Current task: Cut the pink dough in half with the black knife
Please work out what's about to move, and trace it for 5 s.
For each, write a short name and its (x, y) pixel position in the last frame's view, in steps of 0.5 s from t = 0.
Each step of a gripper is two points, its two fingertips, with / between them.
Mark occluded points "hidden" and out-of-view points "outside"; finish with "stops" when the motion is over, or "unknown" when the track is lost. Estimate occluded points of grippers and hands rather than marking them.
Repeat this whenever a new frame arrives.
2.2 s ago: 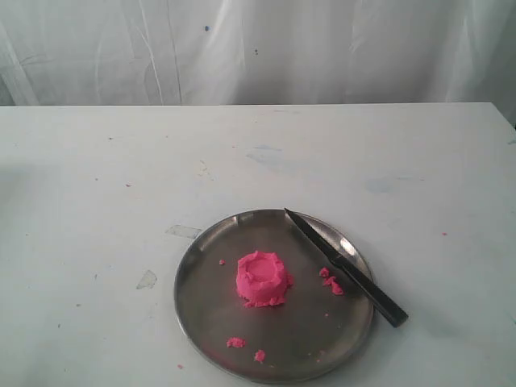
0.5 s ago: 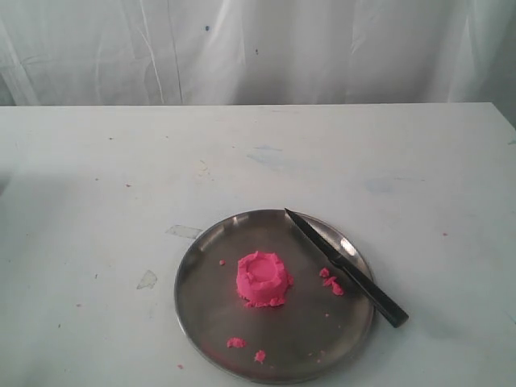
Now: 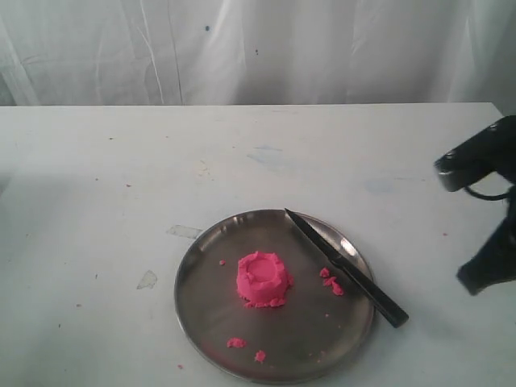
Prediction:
black knife: (345, 267) (345, 267) (345, 267) (350, 274) (356, 285) (344, 309) (339, 318) stops
robot's right gripper: outside (376, 299)/(397, 279) (368, 316)/(394, 293) (372, 316)/(387, 304) (386, 330)/(402, 319) (374, 370)/(391, 359) (408, 264)/(434, 245) (383, 315)/(403, 308) (368, 302)/(400, 298) (361, 355)/(395, 357) (358, 373)/(389, 377)

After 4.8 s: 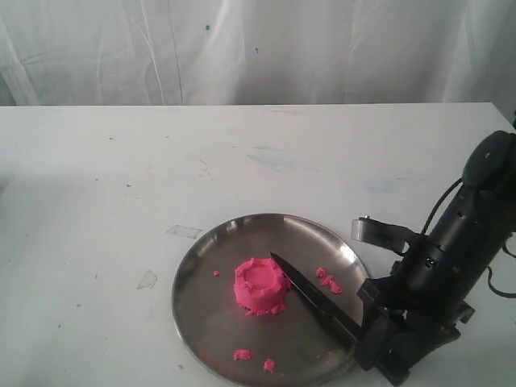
black knife: (339, 318) (333, 317) (328, 290) (329, 251) (347, 193) (366, 136) (377, 101) (376, 103) (373, 105) (363, 169) (348, 233)
robot's left gripper: outside outside outside outside outside outside outside outside outside (15, 96)/(18, 96) (186, 169)/(188, 170)
robot's right gripper: (359, 364)/(393, 367) (354, 377)/(378, 381) (356, 376)/(367, 377) (348, 295)/(358, 294) (386, 168)/(401, 157) (392, 213)/(406, 202) (398, 195)/(413, 184) (398, 198)/(413, 187) (391, 200)/(406, 191) (387, 225)/(401, 216) (382, 303)/(394, 294)

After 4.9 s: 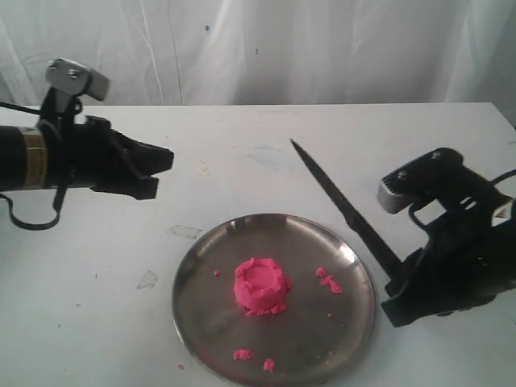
black knife: (356, 221) (318, 279) (314, 282) (309, 285) (304, 287) (304, 293) stops
robot's left gripper: (169, 161)/(171, 161) (233, 177)/(235, 177) (253, 213)/(255, 213) (249, 226)/(250, 226) (248, 222)/(250, 223) (244, 228)/(246, 228) (239, 243)/(240, 243) (240, 252)/(242, 252) (245, 225)/(246, 225) (222, 234)/(223, 234) (237, 260)/(239, 261)
robot's right gripper: (392, 292)/(405, 283) (359, 329)/(369, 319) (357, 340)/(366, 329) (349, 343)/(356, 329) (354, 329)/(361, 314) (354, 337)/(361, 323) (354, 336)/(361, 322) (353, 336)/(360, 322) (353, 337)/(360, 323) (352, 337)/(359, 323) (346, 336)/(353, 322)

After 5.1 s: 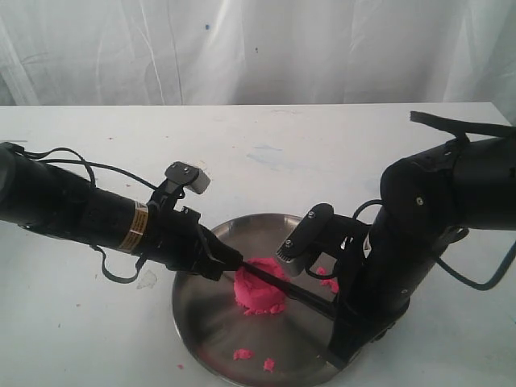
black knife: (300, 295) (297, 295) (294, 297) (294, 300) (295, 300) (295, 300) (295, 302) stops
robot's left gripper: (236, 260)/(237, 260) (230, 258)/(232, 258) (227, 258)/(229, 259) (224, 266)/(226, 266) (239, 252)/(241, 253) (233, 256)/(235, 256) (227, 255)/(229, 256) stops
robot's right gripper: (345, 336)/(353, 322) (345, 340)/(353, 326) (345, 346)/(353, 332) (345, 346)/(352, 332) (345, 346)/(353, 333) (345, 346)/(353, 333) (345, 346)/(352, 333) (343, 351)/(351, 338) (342, 352)/(350, 338) (336, 350)/(346, 334) (330, 338)/(340, 323)

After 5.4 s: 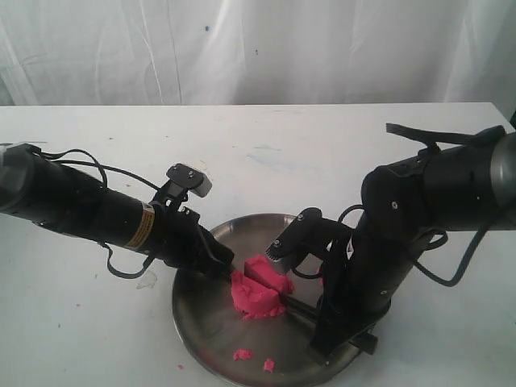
black knife: (293, 304) (290, 301) (285, 296) (285, 296) (282, 292) (280, 290) (284, 287) (293, 279) (298, 276) (291, 279) (276, 287)
pink dough: (261, 287) (261, 287) (260, 285) (260, 285) (260, 285) (260, 285) (264, 282) (271, 274) (275, 271) (274, 272) (270, 276)
robot's left gripper: (227, 258)/(229, 259) (227, 258)/(228, 258) (227, 256)/(229, 257) (227, 256)/(229, 257) (230, 252)/(232, 253) (230, 250)/(232, 251) (141, 145)/(144, 146) (30, 159)/(34, 159) (34, 159)/(38, 159) stops
robot's right gripper: (332, 335)/(340, 323) (330, 330)/(337, 318) (322, 326)/(330, 314) (322, 326)/(330, 314) (320, 325)/(328, 314) (319, 326)/(327, 314) (319, 326)/(327, 314) (325, 316)/(334, 306) (327, 310)/(337, 301) (316, 316)/(325, 306) (301, 324)/(310, 314)

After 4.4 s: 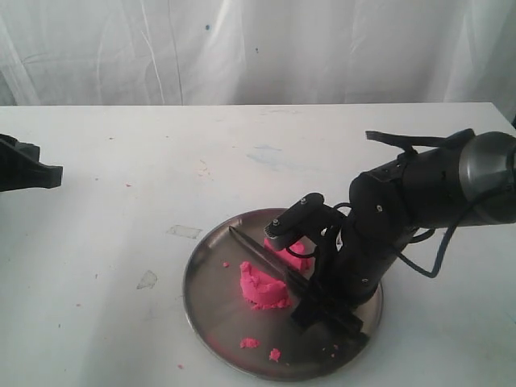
black knife: (294, 277) (279, 285) (267, 290) (275, 252) (311, 231) (309, 248) (301, 245) (310, 234) (317, 236) (316, 247) (314, 252)
pink dough: (275, 271) (271, 275) (268, 277) stops
robot's right gripper: (321, 313)/(331, 304) (304, 321)/(313, 311) (297, 329)/(306, 319) (285, 287)/(295, 279) (344, 260)/(355, 251) (329, 279)/(339, 271) (321, 276)/(332, 268) (331, 260)/(342, 253) (335, 263)/(346, 255) (332, 286)/(354, 270) (321, 263)/(351, 247)

